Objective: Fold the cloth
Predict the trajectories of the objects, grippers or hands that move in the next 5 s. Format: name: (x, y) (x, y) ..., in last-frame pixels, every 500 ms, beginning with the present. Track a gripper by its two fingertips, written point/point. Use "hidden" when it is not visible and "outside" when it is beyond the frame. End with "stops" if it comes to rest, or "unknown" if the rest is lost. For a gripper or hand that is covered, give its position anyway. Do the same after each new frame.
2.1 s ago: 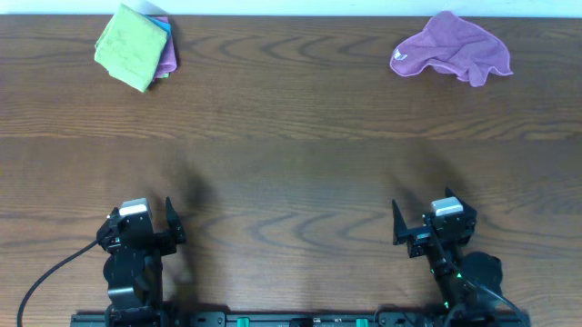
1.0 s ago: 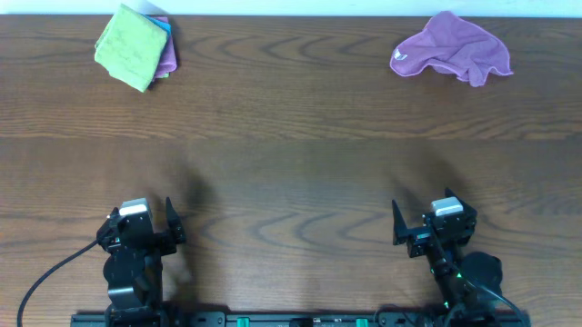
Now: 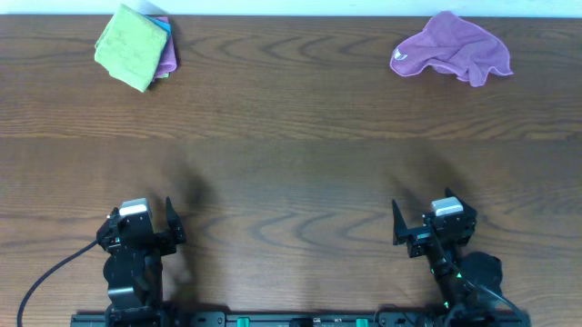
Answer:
purple cloth: (452, 50) (452, 50) (452, 50) (452, 50) (451, 50) (435, 50) (362, 60) (303, 75) (298, 116) (292, 156) (291, 164)
robot's right gripper: (394, 202)/(443, 190) (421, 168)/(475, 167) (427, 53)/(480, 57) (448, 26)/(490, 37) (446, 34)/(478, 51) (462, 58)/(462, 58) (430, 23)/(430, 23) (294, 62)/(294, 62) (303, 146)/(344, 139) (321, 140)/(321, 140) (302, 178)/(302, 178)

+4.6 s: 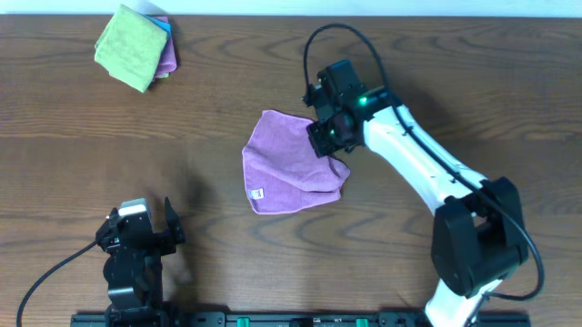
purple cloth: (291, 164) (291, 164) (291, 164) (278, 175) (265, 185) (255, 193) (255, 193) (261, 188) (290, 163) (306, 150) (314, 145)
robot's right gripper: (317, 145)/(317, 145) (297, 183)/(297, 183) (308, 186)/(308, 186) (270, 212)/(270, 212) (263, 217)/(263, 217) (268, 176)/(268, 176) (287, 165)/(287, 165) (286, 170)/(286, 170) (309, 149)/(309, 149) (359, 119)/(359, 119) (354, 109)/(373, 102)

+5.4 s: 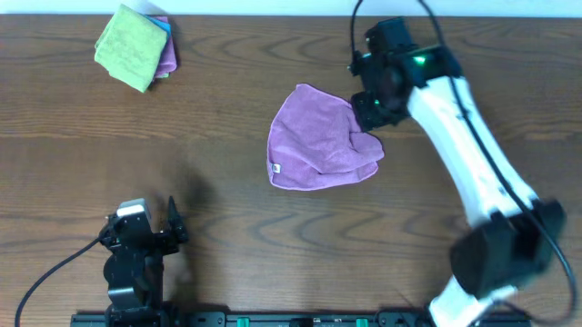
purple cloth: (320, 142) (320, 142) (320, 142) (320, 142) (320, 142) (320, 142) (320, 142) (320, 142) (321, 137) (323, 130) (325, 113)
robot's left gripper: (125, 208)/(171, 198) (160, 203)/(186, 188) (196, 192)/(225, 186) (242, 168)/(274, 169) (256, 178)/(287, 183) (256, 180)/(285, 183) (264, 171)/(283, 173) (264, 172)/(283, 174) (276, 168)/(276, 168) (282, 143)/(282, 143) (265, 84)/(266, 84)
robot's right gripper: (359, 120)/(380, 113) (370, 191)/(391, 183) (369, 188)/(390, 185) (368, 182)/(387, 182) (366, 178)/(382, 181) (367, 174)/(379, 177) (372, 169)/(372, 169) (372, 169)/(372, 169) (372, 169)/(372, 169) (373, 156)/(373, 156) (402, 103)/(402, 103)

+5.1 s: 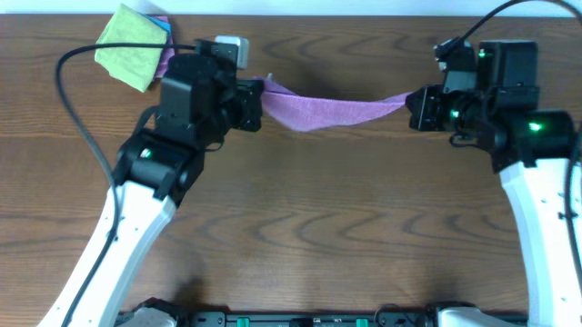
purple cloth: (326, 109) (332, 153) (327, 169) (323, 162) (318, 154) (313, 147) (316, 134) stops
robot's left gripper: (259, 82)/(260, 82) (252, 125)/(253, 125) (251, 156)/(252, 156) (258, 195)/(259, 195) (245, 145)/(245, 144) (248, 92)/(251, 91) (215, 109)/(255, 102) (222, 134)/(259, 130) (219, 143)/(252, 134) (229, 146)/(258, 135) (243, 141)/(267, 128)
robot's right gripper: (408, 99)/(408, 99) (410, 121)/(410, 121) (409, 147)/(409, 147) (426, 191)/(426, 191) (383, 146)/(383, 146) (373, 91)/(374, 91) (371, 105)/(415, 103) (375, 126)/(375, 126) (359, 142)/(359, 142) (351, 141)/(351, 141) (348, 158)/(348, 158)

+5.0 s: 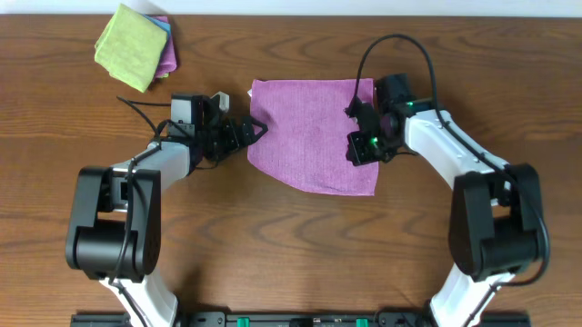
purple cloth: (316, 134) (316, 134) (320, 131) (323, 129) (325, 130) (326, 134) (324, 138) (326, 134) (329, 130) stops
robot's left gripper: (243, 141)/(267, 128) (260, 148)/(279, 135) (269, 163)/(284, 146) (285, 168)/(299, 152) (288, 162)/(300, 147) (280, 186)/(297, 170) (273, 195)/(293, 179) (269, 197)/(291, 181) (264, 196)/(288, 181) (268, 170)/(291, 160) (268, 171)/(291, 160)
robot's right gripper: (348, 158)/(348, 158) (348, 161)/(348, 161) (363, 148)/(363, 148) (362, 146)/(362, 146) (366, 146)/(366, 146) (370, 113)/(370, 113) (357, 96)/(357, 96) (354, 96)/(354, 96) (367, 88)/(367, 88) (352, 71)/(371, 68) (396, 147)/(414, 146)

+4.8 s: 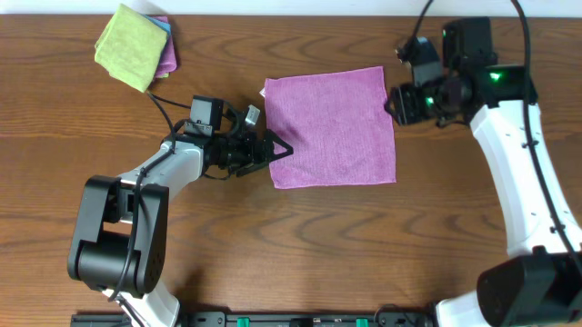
robot's left gripper: (270, 161)/(292, 151) (264, 178)/(289, 168) (264, 179)/(290, 170) (266, 176)/(292, 168) (267, 174)/(292, 166) (267, 174)/(292, 166) (267, 172)/(292, 165) (267, 171)/(292, 164) (267, 168)/(292, 162) (263, 182)/(289, 173) (262, 176)/(289, 169)
robot's right gripper: (387, 110)/(404, 107) (387, 174)/(405, 174) (382, 173)/(403, 174) (373, 157)/(392, 159) (368, 179)/(384, 185) (362, 182)/(377, 194) (367, 162)/(383, 175) (377, 150)/(394, 162) (375, 147)/(394, 155) (366, 162)/(381, 168) (372, 169)/(385, 178)

